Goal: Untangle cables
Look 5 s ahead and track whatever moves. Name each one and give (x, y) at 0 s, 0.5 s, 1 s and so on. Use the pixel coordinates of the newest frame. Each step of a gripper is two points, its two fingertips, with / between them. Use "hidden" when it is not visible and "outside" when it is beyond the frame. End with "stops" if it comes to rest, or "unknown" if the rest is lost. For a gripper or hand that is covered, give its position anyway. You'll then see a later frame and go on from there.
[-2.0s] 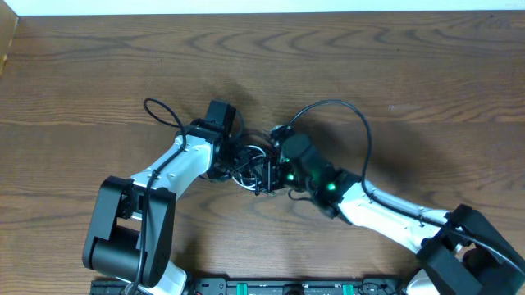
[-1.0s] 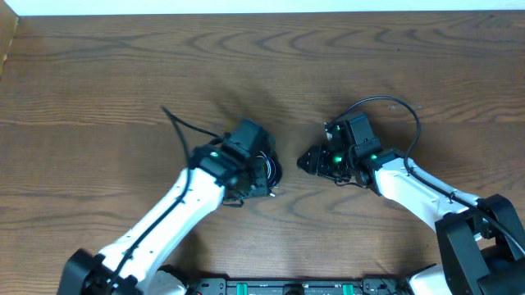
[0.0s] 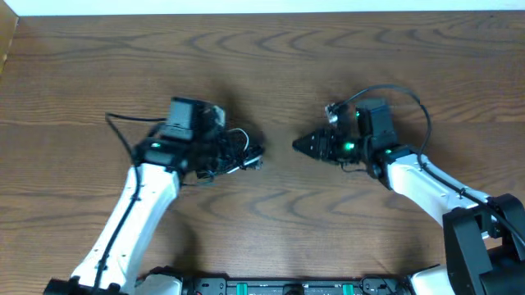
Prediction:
black cable: (240, 153) (258, 149) (258, 145) (257, 149) (258, 152) (259, 151) (259, 150) (259, 149) (259, 153) (258, 157) (259, 157)
white cable: (239, 153) (261, 144) (258, 140) (258, 146) (258, 147) (258, 147) (257, 147) (258, 148) (263, 149) stops
robot's left gripper: (245, 156)/(246, 155) (259, 144)/(260, 143) (265, 148)/(265, 149) (268, 154)/(269, 155) (240, 147)/(242, 147) (238, 154)/(240, 154) (239, 154)/(240, 153) (255, 154)/(256, 153) (272, 154)/(273, 154) (277, 153)/(277, 153) (272, 161)/(272, 161)
robot's right gripper: (293, 144)/(303, 148) (288, 139)/(295, 148) (275, 134)/(282, 145) (273, 142)/(273, 142) (280, 150)/(280, 150) (292, 158)/(292, 158) (276, 148)/(289, 154) (263, 162)/(277, 168) (274, 150)/(288, 158) (286, 156)/(304, 162) (286, 141)/(298, 149)

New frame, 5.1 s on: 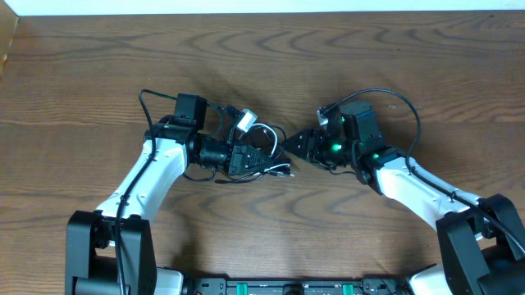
black cable: (259, 157) (258, 159) (261, 166) (264, 170) (266, 170) (266, 170) (265, 170) (264, 171) (274, 177) (283, 183) (289, 187)
white cable: (265, 151) (263, 152) (265, 161) (267, 166) (267, 167) (267, 168) (266, 168) (265, 168) (274, 173) (283, 177) (288, 181)
robot's left gripper: (272, 162)/(272, 162) (273, 163)/(273, 164) (269, 159)/(276, 167) (260, 154)/(263, 154) (258, 154)/(263, 154) (257, 154)/(258, 154) (257, 154)/(258, 154) (258, 154)/(259, 154) (260, 154)/(261, 154) (276, 162)/(277, 162) (280, 163)/(281, 162)
robot's right gripper: (282, 145)/(295, 152) (276, 154)/(282, 157) (284, 153)/(284, 153) (286, 152)/(286, 152) (287, 151)/(287, 151) (294, 146)/(301, 148) (275, 160)/(280, 160) (276, 161)/(276, 161) (279, 152)/(279, 152) (288, 148)/(288, 148) (296, 158)/(307, 160)

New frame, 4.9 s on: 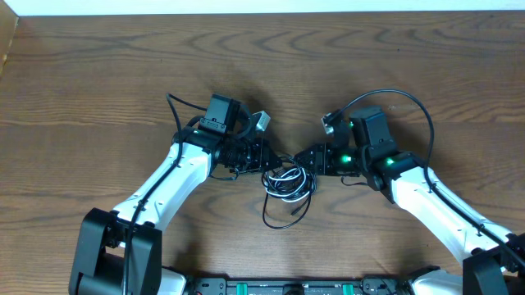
robot's left gripper: (280, 163)/(281, 163) (280, 162)/(282, 162) (281, 160)/(282, 160) (281, 160)/(282, 160) (281, 160)/(282, 159) (279, 163)/(280, 162) (268, 164)/(269, 163) (265, 164)/(266, 164) (267, 167)/(268, 167) stops
robot's right gripper: (296, 158)/(305, 160) (293, 162)/(305, 163) (292, 165)/(304, 165) stops

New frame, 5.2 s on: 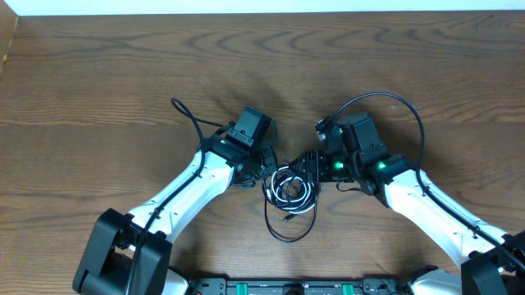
black cable: (286, 195) (286, 195) (286, 195) (286, 195) (286, 195) (286, 195) (286, 195) (286, 191) (285, 183) (284, 174) (284, 172)
white cable: (290, 189) (290, 189) (290, 189) (290, 189) (290, 189) (290, 189) (290, 189) (290, 185) (290, 175) (290, 165) (290, 163)
robot's left gripper: (268, 168)/(269, 167) (267, 167)/(269, 167) (270, 163)/(271, 162) (271, 160)/(272, 160) (270, 158)/(272, 158) (271, 159)/(278, 157) (302, 184)/(316, 186) (310, 187)/(312, 188) (303, 154)/(305, 154) (289, 138)/(289, 138) (289, 159)/(294, 159)
robot's right gripper: (290, 166)/(304, 167) (290, 166)/(304, 167) (290, 166)/(304, 166) (290, 159)/(303, 159) (292, 159)/(305, 161) (328, 156)/(338, 161) (346, 159)/(359, 167) (346, 159)/(360, 167) (343, 161)/(354, 167) (329, 153)/(333, 155) (339, 159)/(349, 164)

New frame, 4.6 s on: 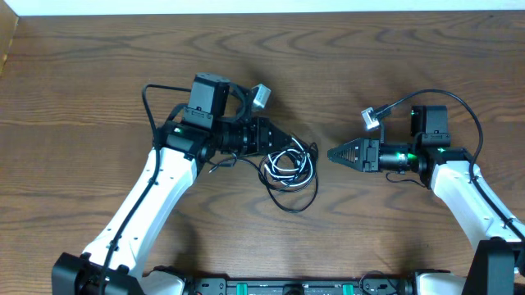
black cable: (284, 172) (284, 172) (282, 171) (277, 164) (290, 149) (305, 159) (316, 166) stops
white cable: (290, 163) (290, 163) (288, 160) (283, 152) (292, 142) (310, 154) (324, 164) (325, 165) stops
robot's left gripper: (290, 140)/(291, 140) (295, 146)/(304, 147) (319, 159)/(332, 162) (308, 161)/(310, 161) (309, 120)/(311, 120) (322, 131)/(323, 132) (331, 166)/(333, 167) (325, 161)/(335, 166) (326, 169)/(327, 169) stops
robot's right gripper: (329, 153)/(334, 155) (342, 160)/(355, 166) (376, 163)/(395, 176) (377, 163)/(396, 176) (358, 154)/(374, 165) (359, 140)/(360, 145) (358, 143)/(361, 149) (358, 149)/(366, 157) (359, 151)/(369, 158) (351, 155)/(356, 159) (335, 155)/(339, 158)

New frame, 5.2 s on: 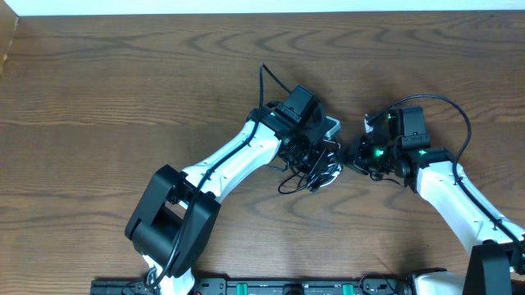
black cable: (314, 167) (322, 161) (333, 161) (332, 166) (326, 170) (295, 166) (298, 167) (299, 168) (297, 168) stops
white cable: (326, 167) (334, 163) (344, 166) (349, 168) (348, 169) (315, 166) (317, 167) (317, 166) (314, 165) stops
robot's left gripper: (326, 169)/(327, 170) (318, 170)/(319, 171) (312, 170)/(313, 171) (284, 166)/(285, 166) (256, 164)/(257, 164) (231, 158)/(233, 158) stops
robot's right gripper: (336, 156)/(336, 156) (351, 150)/(351, 150) (375, 153)/(375, 153) (394, 167)/(394, 167) (398, 182)/(398, 182) (357, 178)/(357, 178) (390, 189)/(390, 189) (375, 166)/(375, 166) (404, 169)/(408, 170) (363, 119)/(378, 121) (291, 188)/(302, 184)

